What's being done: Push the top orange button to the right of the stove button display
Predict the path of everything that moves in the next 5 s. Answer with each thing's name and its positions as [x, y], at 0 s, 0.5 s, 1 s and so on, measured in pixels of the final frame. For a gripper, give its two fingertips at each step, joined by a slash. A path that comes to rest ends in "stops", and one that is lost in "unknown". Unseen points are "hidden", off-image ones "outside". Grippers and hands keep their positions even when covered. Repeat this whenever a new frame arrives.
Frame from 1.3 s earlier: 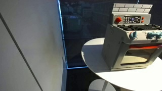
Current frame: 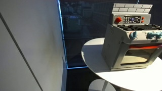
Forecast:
black robot gripper: outside outside outside outside outside outside outside [158, 14]/[161, 15] [152, 14]/[161, 15] [149, 17]/[161, 18] [146, 19]/[161, 20]

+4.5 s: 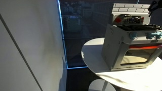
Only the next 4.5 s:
black robot gripper: [149, 17]/[161, 18] [146, 19]/[161, 20] [144, 19]/[159, 20] [143, 18]/[158, 20] [142, 18]/[158, 19] [142, 18]/[158, 19] [144, 17]/[160, 18] [148, 16]/[161, 17] outside outside

